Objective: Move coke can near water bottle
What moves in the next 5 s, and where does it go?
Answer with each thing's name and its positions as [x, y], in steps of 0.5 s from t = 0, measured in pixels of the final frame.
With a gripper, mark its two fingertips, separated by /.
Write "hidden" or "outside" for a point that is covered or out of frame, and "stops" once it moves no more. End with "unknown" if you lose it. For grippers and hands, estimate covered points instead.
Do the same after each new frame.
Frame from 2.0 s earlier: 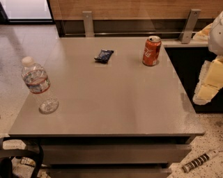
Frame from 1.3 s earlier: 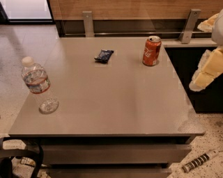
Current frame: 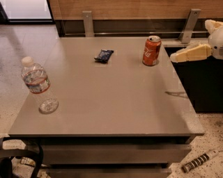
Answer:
robot gripper: [172, 58]/[206, 23] [167, 50]/[202, 21] [164, 51]/[198, 25] [158, 53]/[190, 32] [151, 54]/[181, 37] [146, 54]/[173, 38] [140, 54]/[165, 37] [140, 51]/[162, 38] [141, 49]/[158, 39] [141, 47]/[156, 40] [140, 47]/[155, 40]

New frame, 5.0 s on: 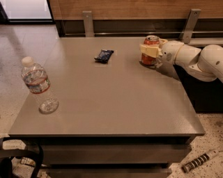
red coke can: [150, 50] [151, 49] [149, 48] [142, 50] [129, 58] [117, 66] [105, 74] [98, 77] [92, 81] [86, 86] [78, 88]
robot gripper: [140, 47]/[155, 40] [140, 46]/[156, 39] [137, 46]/[154, 36] [129, 49]/[147, 37] [116, 57]/[133, 43] [103, 66]/[120, 50] [90, 75]/[106, 58] [84, 79]/[99, 60] [77, 83]/[92, 64] [70, 88]/[85, 69] [62, 91]/[76, 71]

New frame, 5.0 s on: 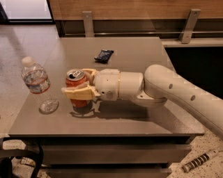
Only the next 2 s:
red coke can: [78, 88] [79, 93] [79, 94] [78, 94] [77, 95]
robot gripper: [62, 91]/[76, 71] [64, 96]/[78, 76] [63, 98]/[77, 77] [62, 99]/[75, 77] [60, 99]/[74, 77]

